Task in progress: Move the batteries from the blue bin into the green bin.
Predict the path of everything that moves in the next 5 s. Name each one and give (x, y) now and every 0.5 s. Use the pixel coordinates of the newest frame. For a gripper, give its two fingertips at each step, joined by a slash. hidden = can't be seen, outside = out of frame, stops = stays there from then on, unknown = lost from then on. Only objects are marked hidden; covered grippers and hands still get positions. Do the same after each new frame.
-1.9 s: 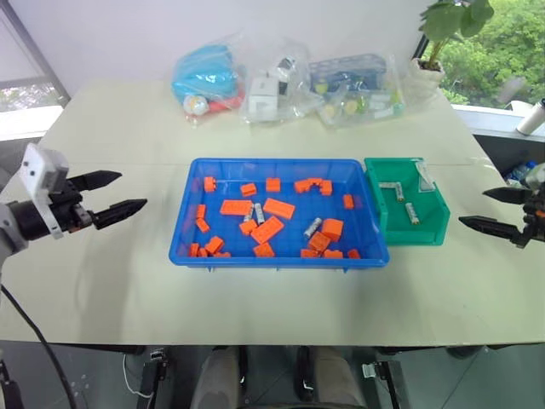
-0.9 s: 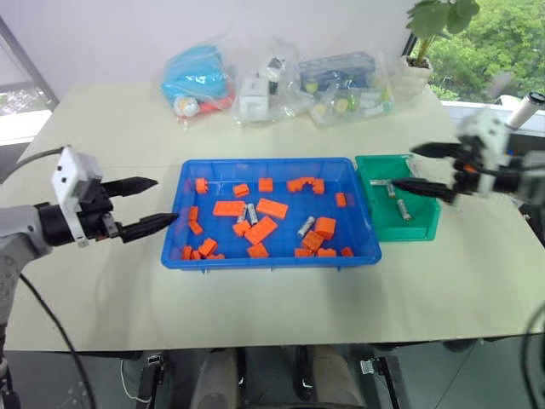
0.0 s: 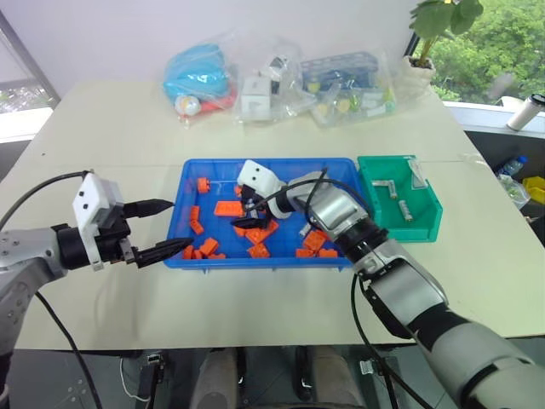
silver battery: (244, 214) (240, 213) (237, 213) (238, 214) (237, 215) (230, 217) (227, 214) (212, 227) (194, 242) (191, 243) (189, 243)
silver battery: (254, 214) (251, 213) (248, 213) (250, 214) (250, 216) (250, 218) (250, 221) (250, 227) (250, 229) hidden hidden
long orange brick: (230, 208) (217, 207) (204, 206) (203, 205) (203, 205) (203, 205) (200, 206) (204, 202) (205, 200) (201, 201) hidden
small orange brick: (242, 228) (241, 228) (240, 228) (240, 228) (241, 235) (238, 248) stops
left gripper: (175, 204)/(194, 240) (176, 199)/(196, 235) (178, 195)/(199, 230) (186, 187)/(204, 222) (182, 194)/(202, 228) (181, 199)/(201, 234) (181, 189)/(202, 225) (185, 187)/(205, 223) (184, 189)/(203, 224) (169, 202)/(186, 238) (161, 205)/(179, 242)
right gripper: (238, 198)/(231, 222) (237, 196)/(230, 218) (235, 195)/(228, 214) (234, 204)/(226, 222) (238, 214)/(231, 225) (238, 218)/(231, 228) (231, 213)/(223, 228) (232, 218)/(232, 226) (228, 222)/(231, 228) (206, 232)/(204, 242) (194, 238)/(191, 248)

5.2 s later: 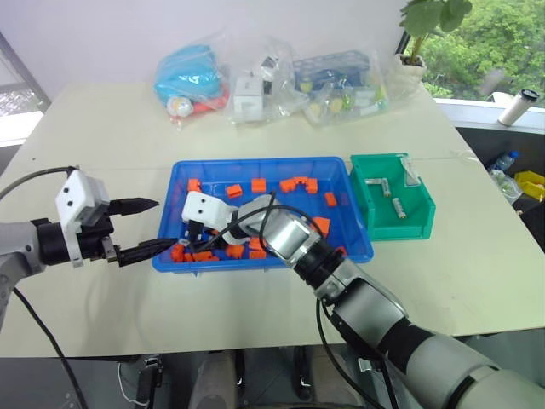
silver battery: (188, 243) (192, 235) (225, 221) (314, 201) (389, 212) hidden hidden (391, 214) hidden hidden hidden
silver battery: hidden hidden (254, 232) (257, 231) (257, 231) (259, 230) (258, 230) (257, 229) (258, 226) (260, 223) (261, 222)
long orange brick: (259, 236) (260, 236) (265, 235) (268, 233) (268, 233) (269, 233) (269, 233) (270, 230) (278, 226) (285, 222) (286, 223)
long orange brick: hidden hidden hidden (271, 208) (270, 208) (272, 208) (272, 208) (272, 208) (273, 203) (275, 198) (277, 198)
left gripper: (159, 204)/(179, 240) (163, 202)/(181, 239) (179, 203)/(195, 241) (205, 194)/(218, 233) (214, 187)/(227, 224) (202, 188)/(217, 226) (198, 186)/(213, 225) (197, 183)/(213, 222) (199, 179)/(215, 219) (201, 176)/(217, 215) (202, 175)/(218, 215)
right gripper: (192, 239)/(190, 249) (193, 237)/(195, 244) (227, 219)/(228, 226) (326, 186)/(315, 197) (390, 187)/(370, 200) (286, 209)/(267, 227) (260, 221)/(247, 239) (261, 224)/(250, 240) (272, 219)/(260, 236) (284, 213)/(270, 232) (269, 214)/(255, 233)

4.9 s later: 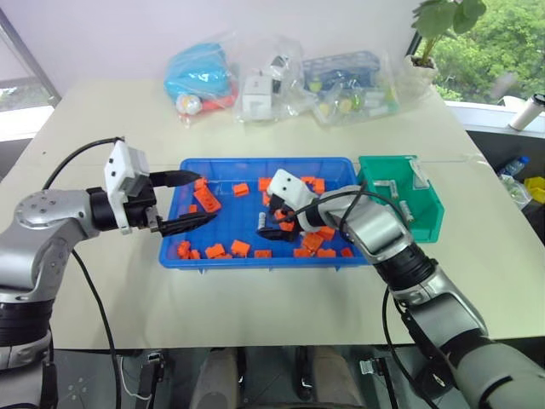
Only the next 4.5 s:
silver battery: (261, 222) (261, 222) (277, 198) (395, 189) (399, 216) hidden hidden hidden (404, 218) (399, 218)
silver battery: hidden hidden (307, 227) (305, 227) (307, 227) (307, 226) (308, 224) (306, 216) (405, 176) (384, 207)
orange cube block: (325, 228) (325, 228) (326, 228) (324, 228) (325, 228) (325, 228) (326, 228) hidden (336, 222) (336, 222)
square orange brick: (312, 242) (312, 242) (313, 241) (311, 241) (313, 241) (313, 241) (314, 237) (318, 233) stops
left gripper: (202, 176)/(218, 215) (201, 175)/(217, 214) (202, 174)/(218, 213) (215, 174)/(228, 212) (220, 175)/(232, 213) (215, 177)/(229, 215) (215, 176)/(229, 214) (215, 173)/(229, 210) (223, 173)/(236, 212) (232, 170)/(243, 211)
right gripper: (271, 213)/(256, 232) (264, 219)/(249, 236) (278, 193)/(265, 208) (395, 173)/(374, 188) (368, 156)/(341, 174) (307, 214)/(295, 233) (305, 217)/(296, 233) (301, 213)/(293, 228) (406, 167)/(387, 184) (409, 167)/(381, 195)

